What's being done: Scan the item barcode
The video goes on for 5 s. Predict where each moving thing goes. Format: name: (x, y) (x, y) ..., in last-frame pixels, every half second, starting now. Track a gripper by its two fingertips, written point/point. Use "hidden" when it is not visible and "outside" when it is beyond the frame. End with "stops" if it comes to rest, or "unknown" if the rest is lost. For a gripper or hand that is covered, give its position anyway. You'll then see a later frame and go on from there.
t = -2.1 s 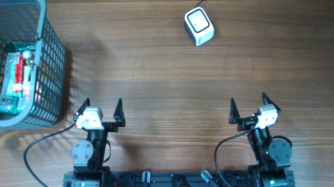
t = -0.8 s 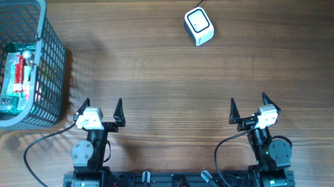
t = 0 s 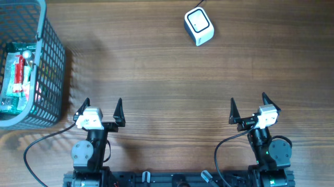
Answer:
small yellow bottle with silver cap: (30, 60) (30, 60) hidden hidden hidden (30, 60) hidden hidden hidden hidden (109, 36)
robot's left gripper: (91, 98)/(119, 99) (84, 92)/(114, 94) (76, 46)/(109, 45) (73, 32)/(106, 28) (36, 20)/(75, 13) outside/(16, 18) outside/(26, 38) (24, 60)/(42, 54) (32, 59)/(39, 57) outside (108, 33)/(115, 34)

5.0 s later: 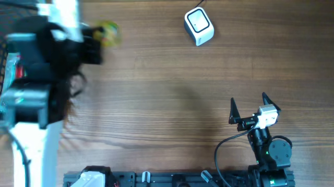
small yellow bottle with silver cap: (106, 34) (159, 62) (202, 85) hidden hidden hidden hidden hidden hidden (215, 86) (215, 86)
robot's left gripper: (97, 29)/(105, 30) (187, 65)/(193, 68) (203, 76)/(209, 78) (209, 77)/(215, 79) (223, 82)/(229, 84) (229, 79)/(235, 81) (226, 79)/(232, 82) (218, 79)/(224, 82) (213, 79)/(225, 85) (212, 69)/(233, 78) (120, 5)/(147, 2)

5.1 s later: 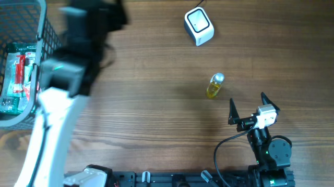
small cup with pink top: (32, 94) (32, 94) (32, 94) (32, 94) hidden hidden hidden (74, 33) (116, 49) (157, 69) (178, 85)
robot's left gripper: (83, 1)/outside outside/(2, 44) (18, 96)/(38, 75) (32, 101)/(48, 84) (34, 100)/(49, 84) (38, 97)/(47, 87) outside/(1, 49) (18, 22)/(32, 13) (119, 49)/(133, 47) (157, 70)/(170, 68) (172, 83)/(184, 82)

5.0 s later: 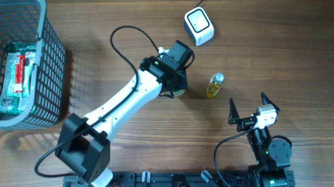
small cup with pink top: (178, 85) (186, 91) (191, 95) stops
green and white packet with red strip: (19, 78) (19, 78) (19, 78) (19, 78) (19, 78) (19, 78) (19, 78) (19, 78) (19, 78) (18, 72) (6, 56)
robot's left gripper: (172, 83)/(184, 82) (184, 93)/(196, 92) (182, 97)/(202, 96) (179, 89)/(202, 88) (138, 46)/(167, 46) outside/(27, 3) outside (7, 78)/(34, 76) (18, 79)/(39, 78) (23, 75)/(28, 75) outside

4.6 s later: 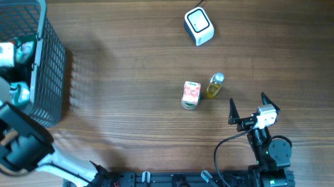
green and white packet with red strip: (18, 71) (3, 52) (118, 55) (138, 82) (143, 91) (140, 92) (140, 92) (140, 92) (139, 92) stops
robot's left gripper: (15, 68)/(20, 68) outside (112, 54)/(116, 54) (139, 84)/(143, 84) (141, 93)/(151, 94) (139, 87)/(156, 87) (146, 87)/(148, 87) (145, 96)/(147, 96) (148, 89)/(151, 90) (147, 97)/(151, 97) (144, 88)/(149, 88)

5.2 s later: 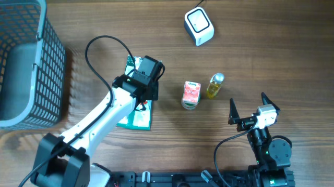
robot's left gripper: (145, 89)/(147, 89) (136, 97)/(139, 97) (110, 76)/(127, 72) (92, 77)/(118, 68) stops
robot's right gripper: (232, 99)/(260, 93) (232, 99)/(260, 93) (232, 99)/(260, 93) (232, 99)/(260, 93) (232, 99)/(260, 93) (232, 99)/(260, 93) (232, 99)/(261, 93) (233, 100)/(255, 96) (247, 98)/(276, 94) (220, 83)/(245, 86) (213, 74)/(236, 83)

